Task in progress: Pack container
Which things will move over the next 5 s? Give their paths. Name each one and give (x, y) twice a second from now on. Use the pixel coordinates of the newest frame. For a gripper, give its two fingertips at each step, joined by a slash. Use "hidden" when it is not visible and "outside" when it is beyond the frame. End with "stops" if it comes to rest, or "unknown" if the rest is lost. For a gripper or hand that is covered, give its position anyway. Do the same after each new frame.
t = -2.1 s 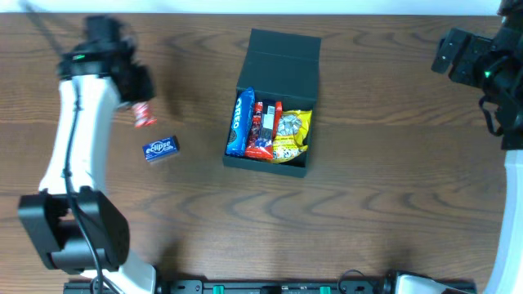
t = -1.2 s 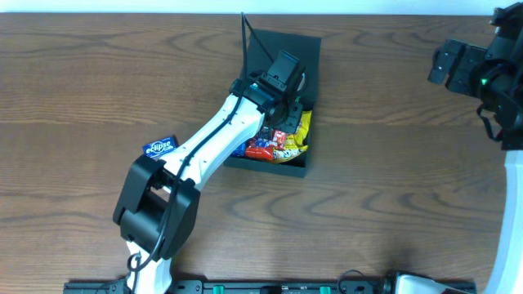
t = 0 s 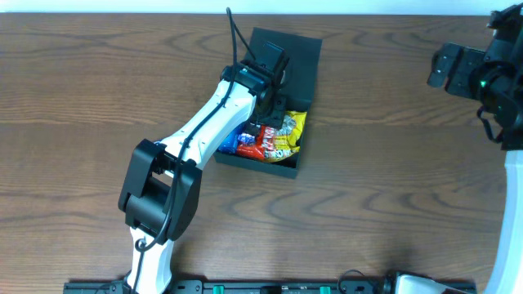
robot's left gripper: (255, 116)/(277, 120) (258, 84)/(265, 85) (185, 104)/(185, 104) (208, 139)/(209, 138) (219, 146)/(220, 146) (185, 114)/(186, 114) (148, 135)/(152, 136) (151, 133)/(158, 142) (152, 136)/(163, 150) (155, 141)/(166, 157) (158, 143)/(168, 158)
robot's right gripper: (435, 56)/(488, 69) (436, 59)/(486, 72) (372, 92)/(372, 92) (315, 109)/(315, 109) (304, 101)/(304, 101) (331, 88)/(331, 88) (350, 57)/(350, 57) (350, 66)/(350, 66) stops

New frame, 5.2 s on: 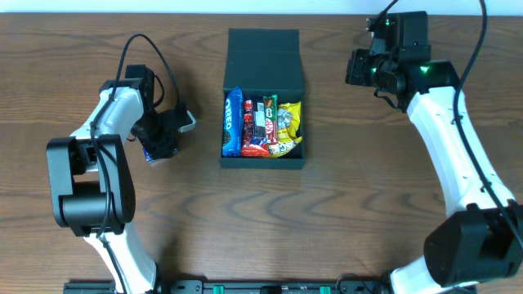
blue Eclipse gum pack: (161, 149) (160, 148) (158, 146) (158, 137) (185, 96) hidden hidden (292, 123) stops
robot's left gripper: (158, 142)/(168, 157) (158, 138)/(169, 153) (161, 140)/(167, 150) (156, 133)/(165, 141) (174, 76)/(189, 77) (263, 86)/(278, 83) (281, 116)/(295, 114) (275, 117)/(305, 116) (238, 55)/(239, 55) (176, 48)/(177, 47) (216, 82)/(216, 81)
robot's right gripper: (353, 65)/(353, 65) (353, 64)/(354, 64) (352, 64)/(354, 64) (352, 61)/(354, 61) (382, 54)/(384, 54) (441, 57)/(442, 57) (436, 71)/(437, 71) (436, 70)/(438, 71) (416, 67)/(416, 67) (348, 69)/(348, 69) (310, 81)/(310, 81)

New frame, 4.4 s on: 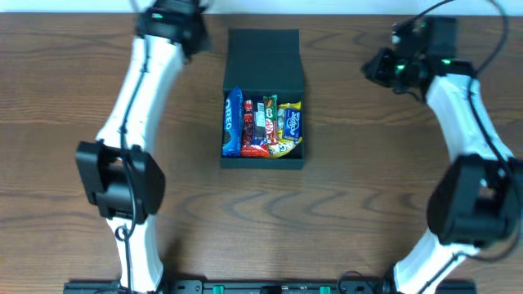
dark green box with hinged lid: (263, 100) (263, 100) (263, 99) (263, 95) (264, 87) (263, 87) (262, 88) (261, 129) stops
robot's left gripper: (180, 43)/(181, 43) (212, 80)/(213, 80) (220, 79)/(221, 79) (223, 73)/(223, 72) (227, 57)/(227, 57) (236, 31)/(236, 30) (244, 28)/(245, 28) (247, 29)/(247, 28) (227, 50)/(228, 50) (206, 47)/(207, 47) (200, 78)/(201, 77)
robot's right gripper: (358, 67)/(358, 67) (316, 78)/(316, 78) (300, 83)/(300, 83) (292, 71)/(292, 71) (292, 62)/(292, 62) (294, 43)/(294, 43) (294, 48)/(294, 48) (301, 64)/(301, 64) (334, 58)/(334, 58) (371, 45)/(372, 44) (357, 52)/(377, 48)

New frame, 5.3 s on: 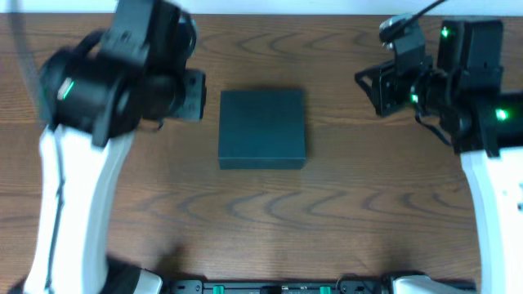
robot's left gripper: (182, 100)/(183, 100) (136, 214)/(137, 214) (129, 211)/(178, 215) (128, 216)/(177, 219) (93, 209)/(142, 196) (115, 208)/(156, 197) (122, 210)/(162, 200) stops
robot's right gripper: (358, 80)/(362, 78) (364, 150)/(364, 150) (339, 179)/(379, 159) (339, 179)/(380, 159) (339, 179)/(380, 159) (339, 179)/(380, 159) (339, 179)/(380, 159) (339, 179)/(380, 159) (339, 179)/(380, 159) (345, 173)/(389, 149) (336, 211)/(373, 192)

